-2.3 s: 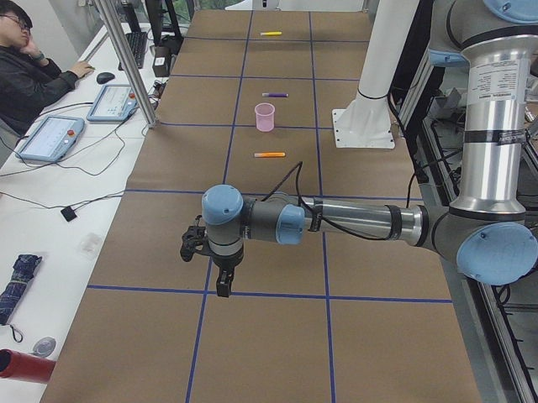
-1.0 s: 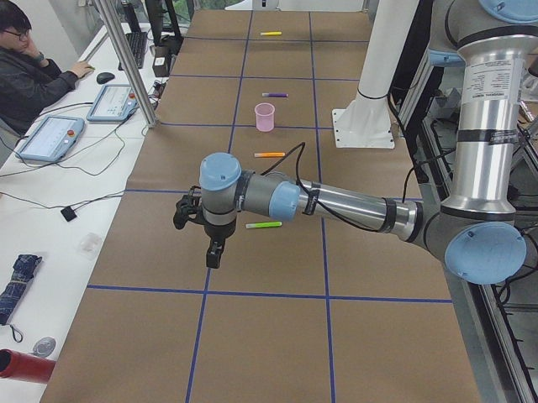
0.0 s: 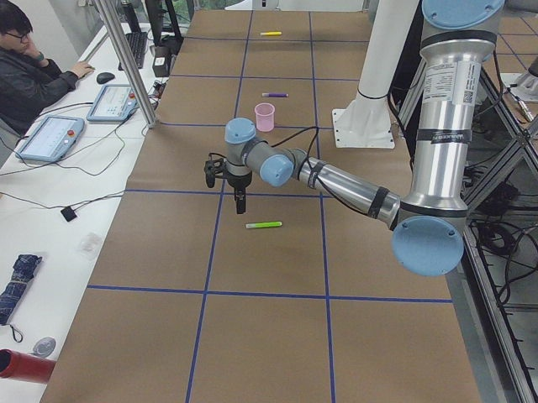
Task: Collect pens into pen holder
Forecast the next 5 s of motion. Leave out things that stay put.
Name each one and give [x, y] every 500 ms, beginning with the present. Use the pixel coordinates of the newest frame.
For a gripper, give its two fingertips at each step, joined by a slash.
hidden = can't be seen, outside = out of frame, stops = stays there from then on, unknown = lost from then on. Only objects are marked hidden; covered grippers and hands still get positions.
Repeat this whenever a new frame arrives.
robot's left gripper: [240, 213]/[239, 192] [245, 223]/[244, 203] [249, 230]/[249, 210] [252, 233]/[252, 216] [254, 233]/[254, 218] [255, 232]/[255, 219] [255, 232]/[255, 222] [255, 231]/[255, 224] [256, 231]/[256, 224] [256, 229]/[256, 226] [256, 220]/[256, 217]

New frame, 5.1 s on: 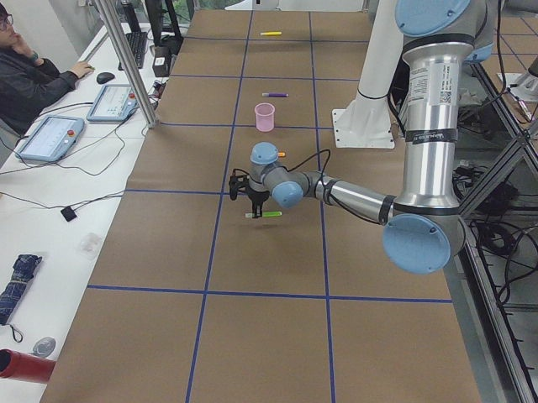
green pen: [263, 215] [246, 178] [228, 138] [229, 112] [233, 94] stops
robot's left gripper: [255, 218]/[255, 214] [237, 180]/[237, 177] [217, 137]/[218, 134] [218, 107]/[219, 103] [226, 94]/[227, 90] stops
robot's right gripper: [259, 6]/outside [261, 8]/[261, 1] [259, 15]/[259, 8] [260, 22]/[259, 16] [262, 26]/[261, 19] [263, 29]/[261, 23] [265, 35]/[264, 28] [268, 36]/[266, 31] [269, 37]/[268, 32] stops

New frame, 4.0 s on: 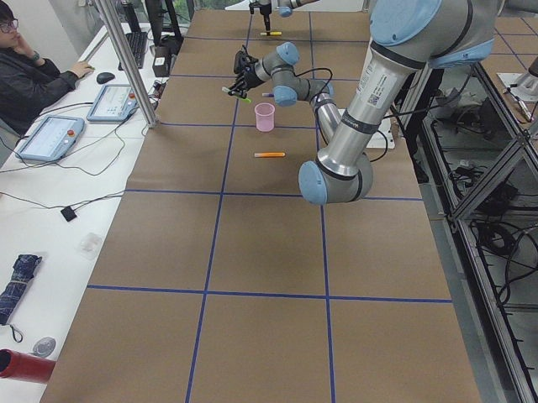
green pen: [237, 95] [237, 95] [237, 95] [239, 96] [244, 98] [250, 100] [254, 103] [257, 104] [258, 105] [259, 106] [261, 109]
yellow pen: [271, 34] [270, 33] [269, 33] [268, 32] [263, 30] [258, 28] [255, 27] [255, 27] [254, 27] stops
robot's left gripper: [229, 95]/[230, 91] [229, 95]/[230, 92] [229, 95]/[230, 92] [230, 95]/[230, 92] [241, 97]/[242, 94] [245, 101]/[245, 98] [248, 100]/[249, 98] [252, 103]/[253, 100] stops
robot's right gripper: [269, 37]/[268, 32] [269, 37]/[268, 33] [269, 36]/[269, 35] [266, 35]/[266, 34] [259, 32]/[259, 31] [254, 29]/[254, 28] stops

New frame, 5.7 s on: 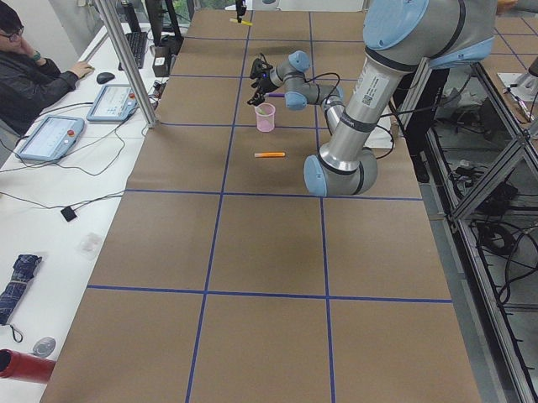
yellow pen: [241, 22] [231, 16] [230, 26] [230, 38] [231, 48] [236, 55] [241, 62] [246, 68] [246, 69] stops
robot's left gripper: [249, 104]/[252, 89] [242, 118]/[243, 102] [255, 138]/[254, 124] [263, 151]/[262, 137] [261, 156]/[261, 142] [261, 157]/[261, 144] [261, 158]/[261, 146] [261, 159]/[261, 147] [261, 160]/[261, 151] stops
robot's right gripper: [240, 24]/[239, 23] [228, 18]/[227, 18] [226, 22]/[225, 21] [227, 38]/[225, 38] [230, 49]/[228, 48] [235, 55]/[233, 54] [241, 64]/[239, 64] [244, 67]/[242, 67] stops

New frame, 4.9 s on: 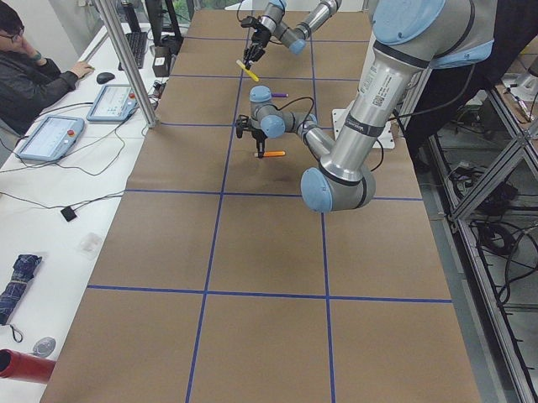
yellow pen: [247, 71] [248, 72] hidden hidden hidden hidden hidden [264, 115] stops
orange pen: [270, 154] [266, 141] [260, 136] [256, 135] [255, 135] [252, 130] [249, 125] [245, 118] [236, 104] [240, 107] [245, 101]
robot's left gripper: [261, 157]/[261, 155] [258, 147]/[258, 144] [249, 139]/[249, 136] [246, 139]/[246, 136] [245, 138]/[245, 136] [244, 139]/[245, 136] [242, 136]/[243, 134] [234, 119]/[235, 117] [224, 100]/[226, 98] [230, 102]/[232, 99] [238, 95]/[240, 92]
robot's right gripper: [246, 71]/[244, 70] [246, 70]/[244, 70] [251, 80]/[249, 80] [251, 95]/[249, 95] [257, 101]/[254, 101] [261, 105]/[259, 105] [264, 103]/[256, 101] [256, 92]/[245, 90] [246, 73]/[237, 71] [249, 56]/[248, 55] [248, 55]/[252, 52]

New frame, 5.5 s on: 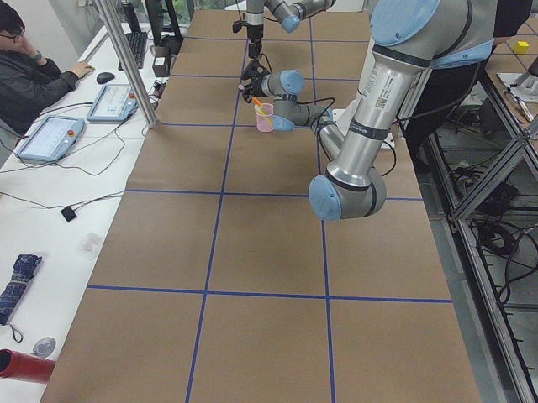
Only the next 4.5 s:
robot's right gripper: [253, 67]/[257, 61] [261, 82]/[266, 75] [265, 88]/[267, 80] [270, 94]/[271, 85] [271, 97]/[272, 88] [272, 97]/[272, 90] [272, 98]/[272, 91] stops

